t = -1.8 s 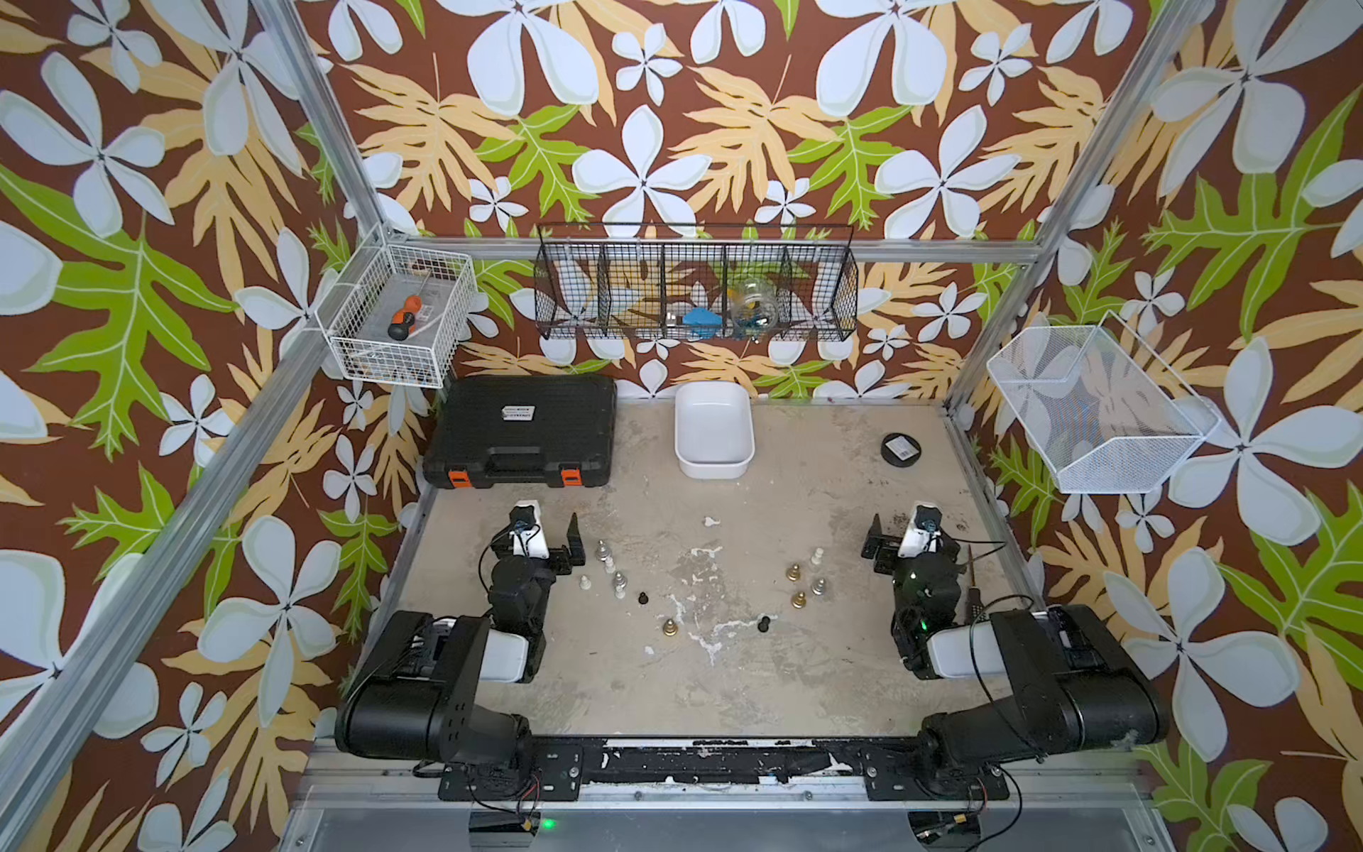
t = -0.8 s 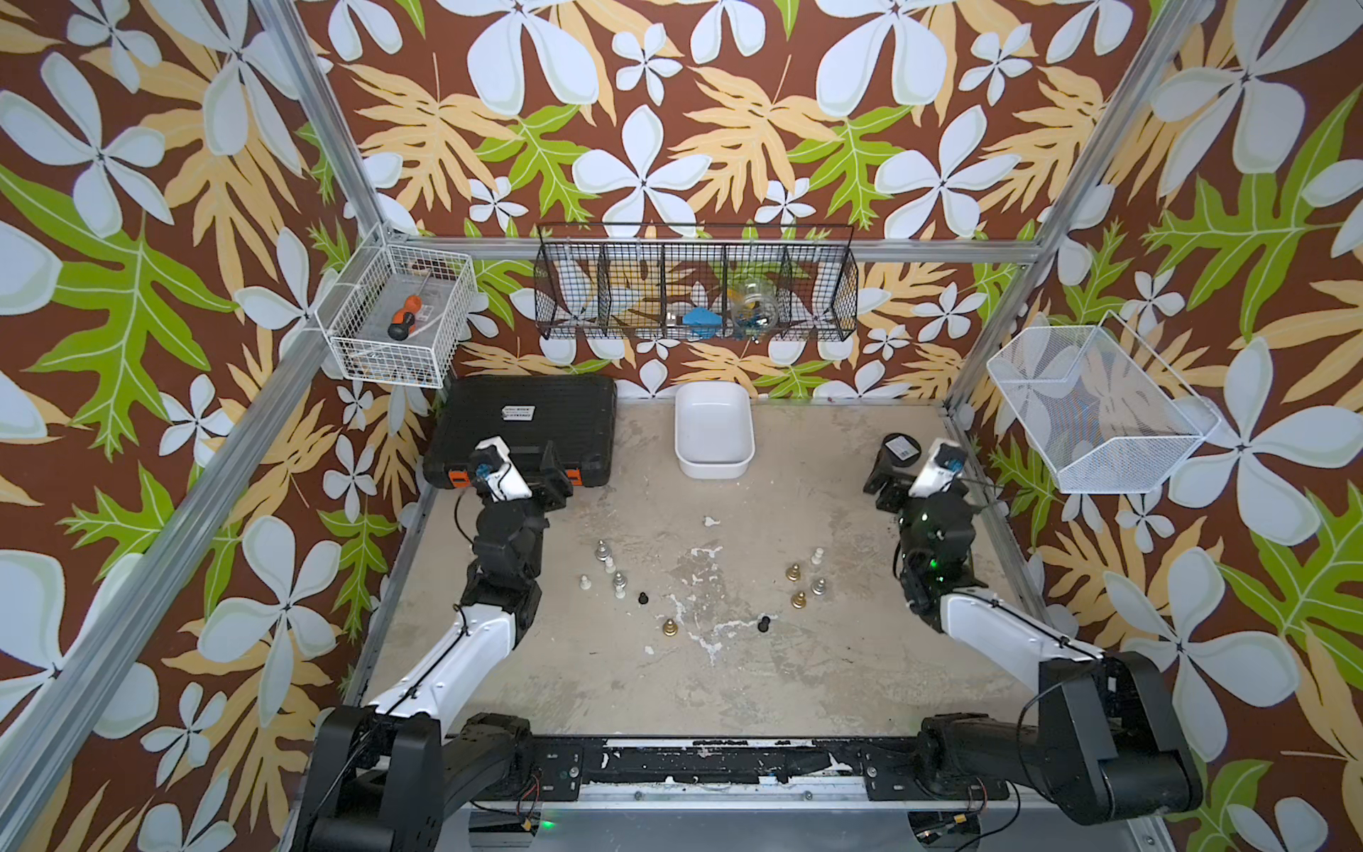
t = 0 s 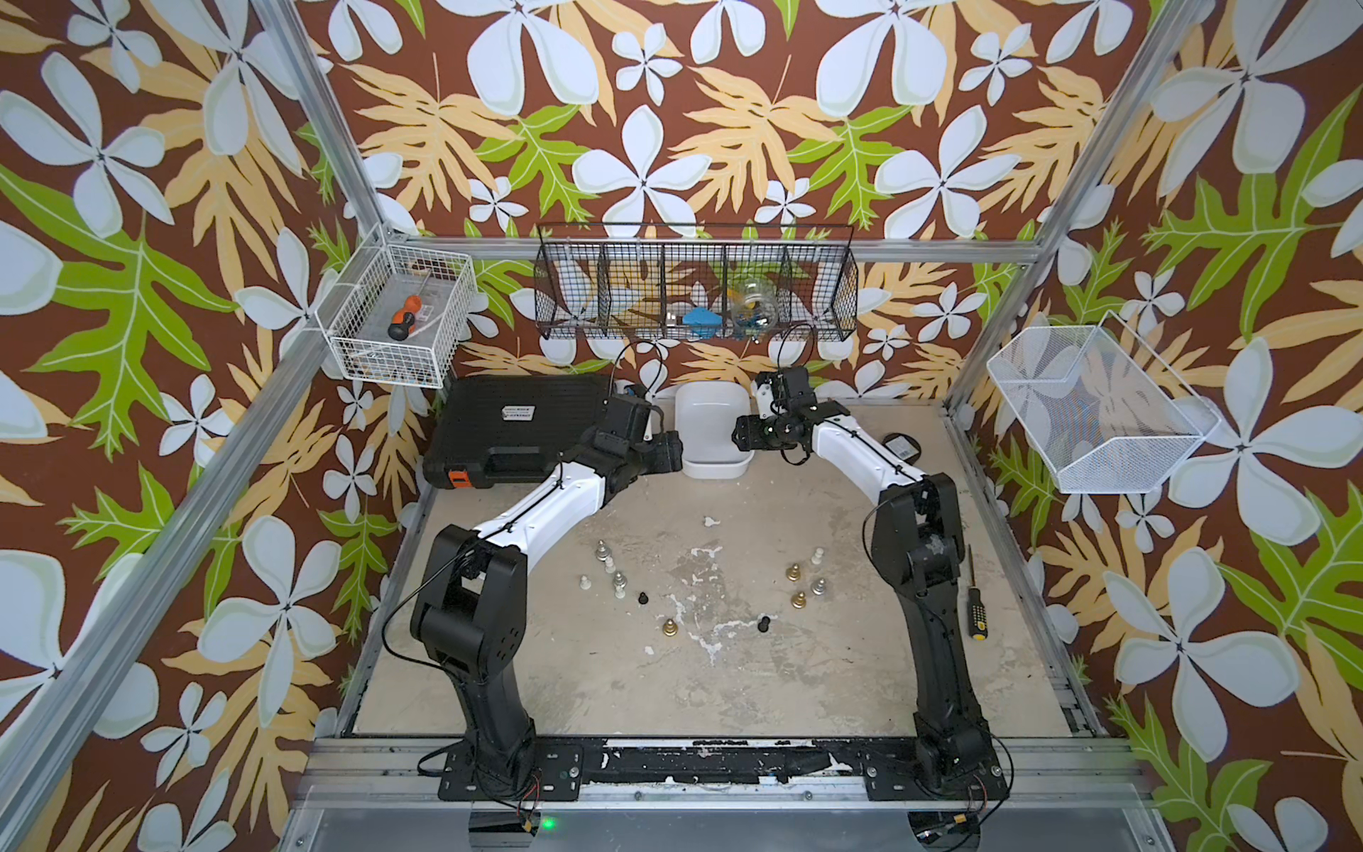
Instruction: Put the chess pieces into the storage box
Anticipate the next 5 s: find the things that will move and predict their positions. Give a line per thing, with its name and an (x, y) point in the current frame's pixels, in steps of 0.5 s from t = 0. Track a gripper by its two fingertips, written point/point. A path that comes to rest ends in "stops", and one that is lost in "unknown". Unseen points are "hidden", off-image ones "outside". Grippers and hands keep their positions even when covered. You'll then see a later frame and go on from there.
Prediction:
white storage box: (713, 430) (707, 435) (713, 479) (717, 508) (715, 532) (713, 545) stops
robot's left gripper: (645, 450)/(682, 446) (629, 466)/(666, 462) (591, 522)/(624, 511) (566, 568)/(599, 555) (569, 576)/(602, 562) (570, 577)/(603, 564) (570, 578)/(604, 565) (571, 579)/(604, 565) (574, 571)/(608, 557) (583, 545)/(618, 535) (580, 553)/(615, 543)
robot's right gripper: (734, 436)/(763, 434) (741, 450)/(747, 450) (750, 497)/(753, 498) (751, 541)/(754, 542) (756, 561)/(760, 562) (756, 569)/(759, 570) (761, 576)/(765, 577) (760, 578)/(768, 580) (750, 551)/(763, 553) (763, 542)/(788, 545) (743, 534)/(759, 533)

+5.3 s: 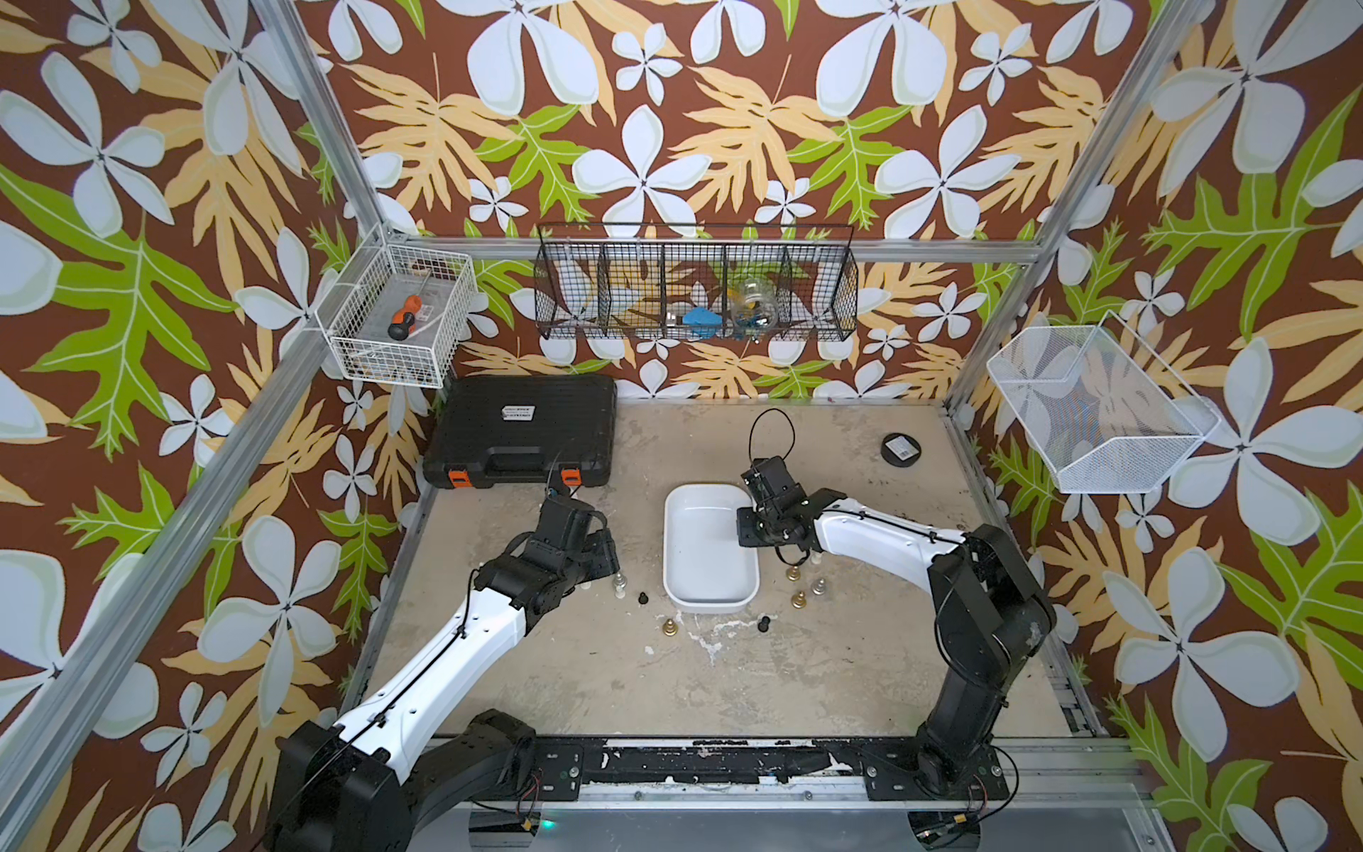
robot's left gripper: (578, 555)/(614, 545) (579, 555)/(614, 546) (578, 556)/(614, 547) (582, 536)/(608, 529) (587, 536)/(612, 531) (589, 542)/(609, 539) (592, 540)/(605, 538) (596, 539)/(602, 538) (597, 525)/(604, 524) (676, 495)/(684, 496) (699, 513)/(706, 514)
robot's right gripper: (744, 529)/(754, 529) (748, 529)/(755, 528) (747, 527)/(760, 527) (747, 500)/(769, 497) (737, 588)/(752, 571) (742, 599)/(755, 581) (734, 598)/(747, 581) (734, 597)/(747, 580) (743, 595)/(758, 578) (780, 581)/(799, 567) (780, 577)/(799, 564)

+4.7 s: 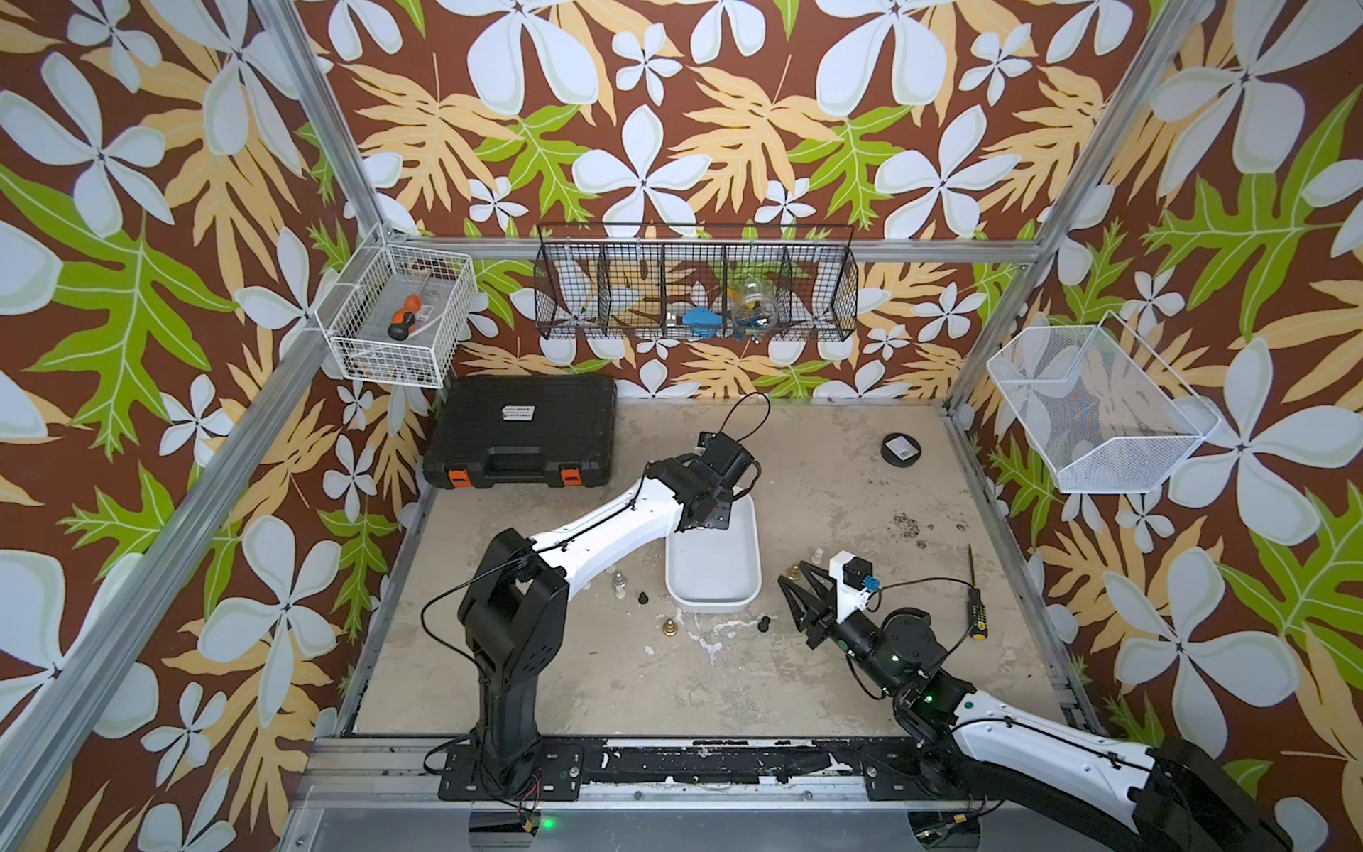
robot's left gripper: (698, 506)/(705, 507) (698, 514)/(705, 515) (691, 508)/(698, 509) (694, 510)/(700, 510) (687, 510)/(702, 512) (674, 496)/(698, 496) (620, 554)/(643, 551) (604, 579)/(625, 575) (611, 567)/(631, 564) stops
robot's right gripper: (780, 579)/(799, 566) (780, 577)/(799, 564) (777, 577)/(797, 563) (776, 577)/(795, 564) (775, 577)/(794, 564) (773, 577)/(792, 563) (740, 589)/(754, 571) (723, 607)/(735, 585) stops

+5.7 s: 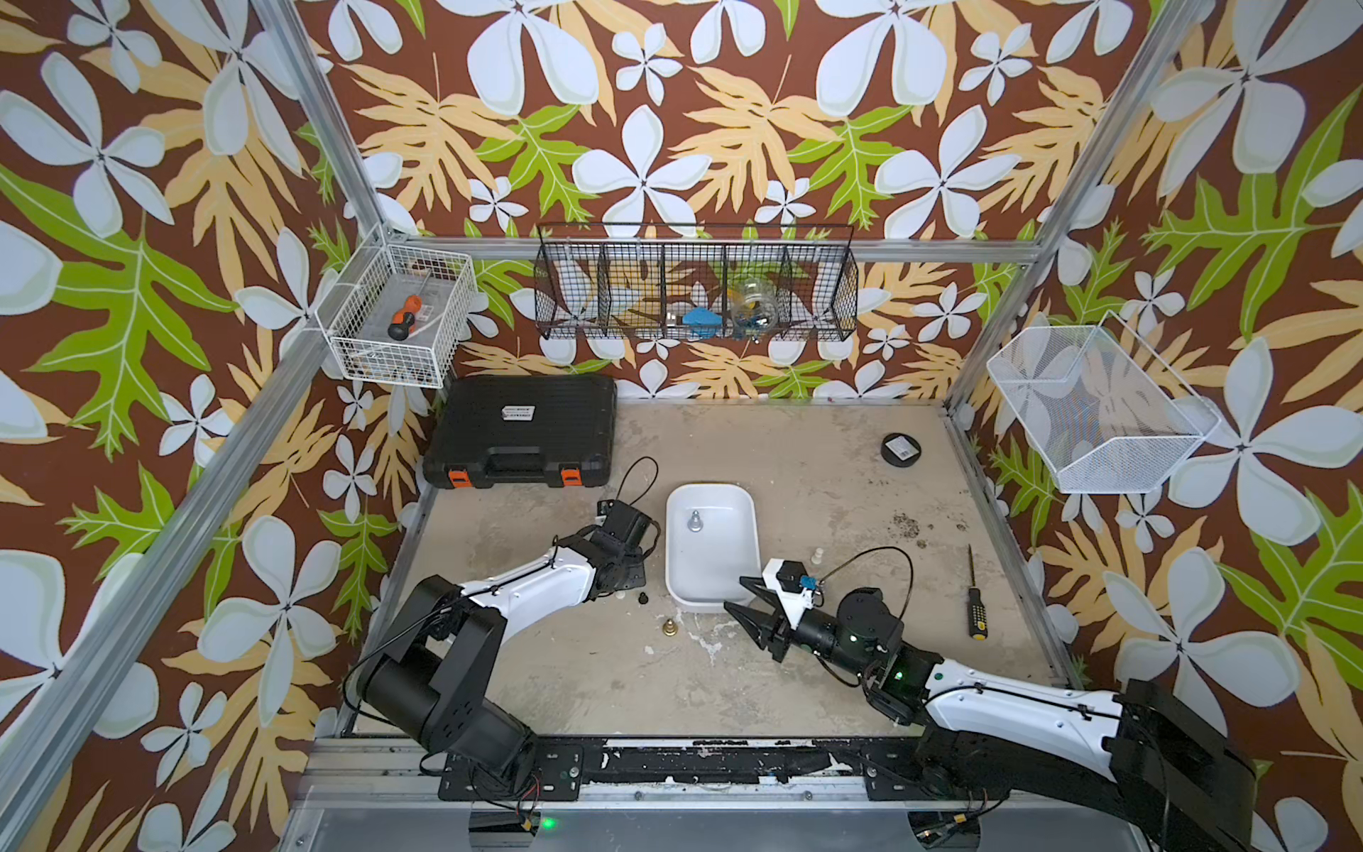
robot's left gripper: (617, 572)/(625, 571) (622, 565)/(628, 564) (671, 506)/(677, 505) (734, 508)/(741, 509) (720, 513)/(726, 513) (717, 512)/(723, 512) (715, 509)/(722, 510) (709, 498)/(727, 499) (618, 512)/(638, 508) (583, 546)/(604, 541) (589, 549)/(611, 545)
robot's right gripper: (725, 605)/(739, 582) (725, 604)/(739, 581) (746, 586)/(764, 567) (794, 566)/(821, 555) (793, 565)/(820, 554) (793, 566)/(818, 555) (793, 567)/(819, 556) (790, 569)/(816, 557) (741, 593)/(761, 571) (727, 607)/(743, 581) (726, 608)/(742, 582)

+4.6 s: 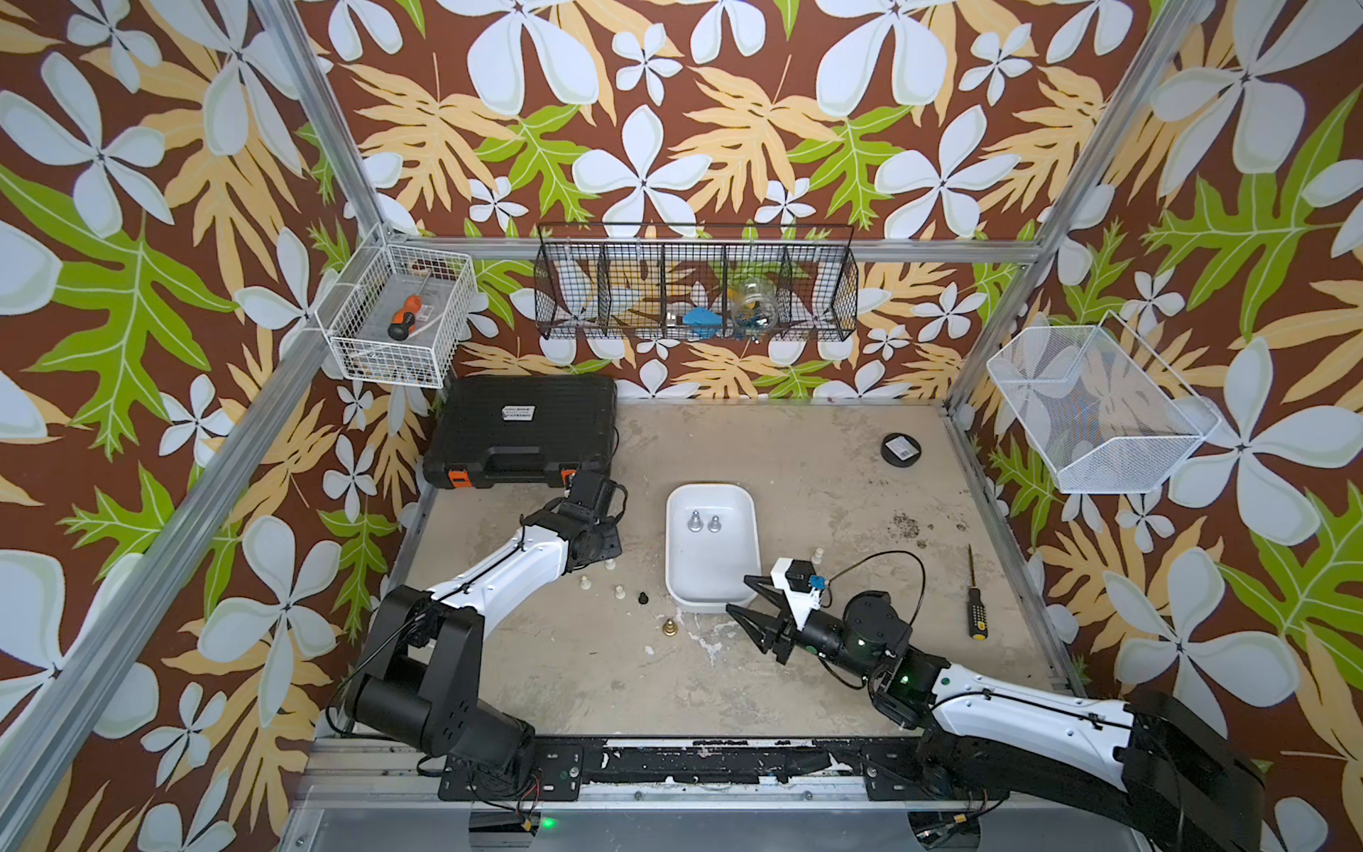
robot's left gripper: (586, 546)/(608, 541) (591, 551)/(612, 546) (600, 553)/(616, 549) (605, 553)/(613, 551) (610, 542)/(616, 541) (692, 504)/(699, 504) (734, 525)/(740, 526) stops
robot's right gripper: (727, 607)/(743, 581) (726, 609)/(742, 582) (725, 608)/(741, 582) (725, 608)/(742, 582) (728, 605)/(745, 579) (787, 570)/(816, 557) stops

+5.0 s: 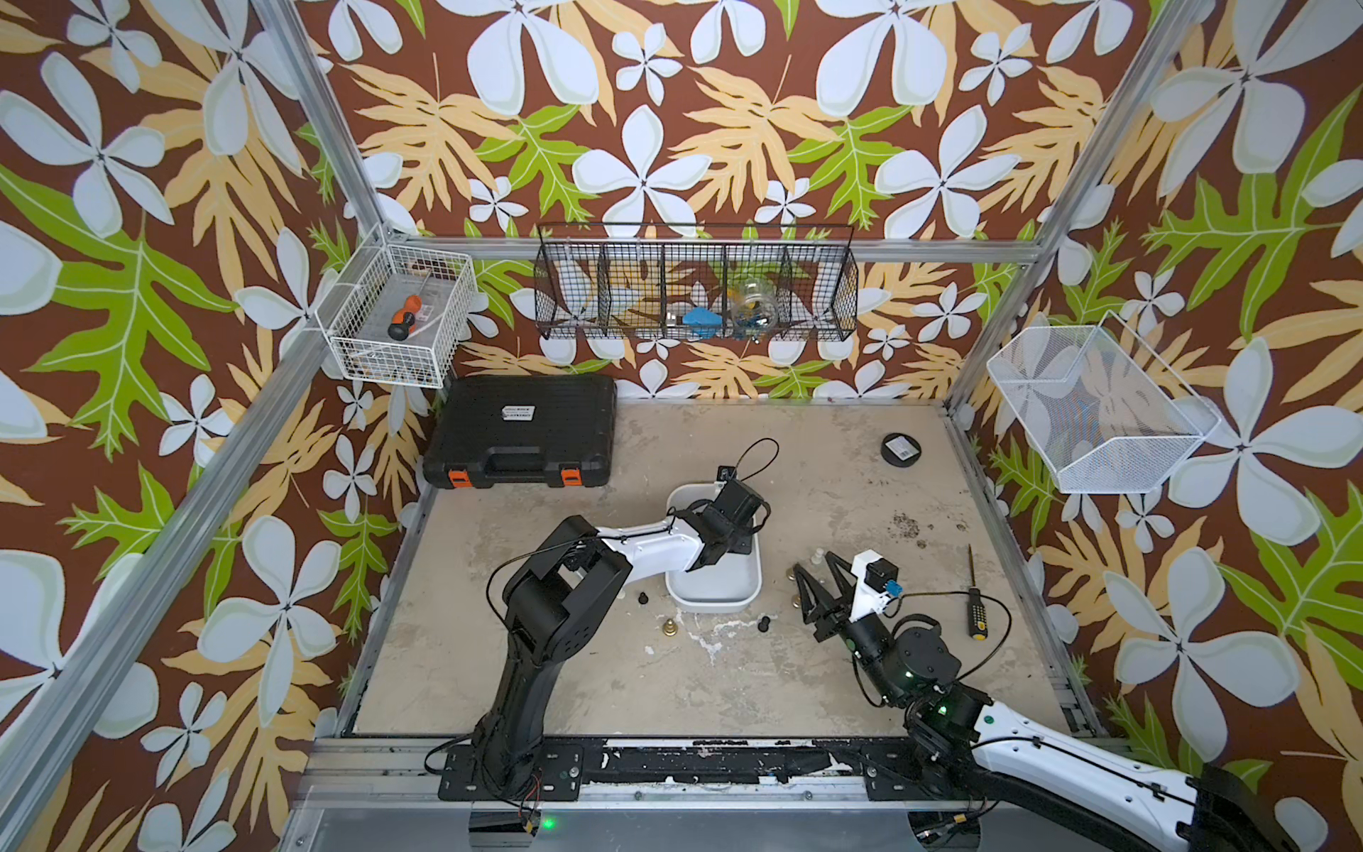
robot's left gripper: (729, 527)/(735, 527) (724, 528)/(737, 529) (724, 509)/(743, 511) (667, 536)/(689, 536) (639, 582)/(666, 590) stops
robot's right gripper: (796, 566)/(825, 555) (796, 567)/(825, 555) (795, 568)/(824, 556) (743, 567)/(771, 545) (752, 604)/(776, 592) (761, 619)/(781, 610) (757, 617)/(769, 611) (760, 617)/(767, 614) (756, 598)/(763, 594) (705, 539)/(711, 535) (703, 535)/(709, 531)

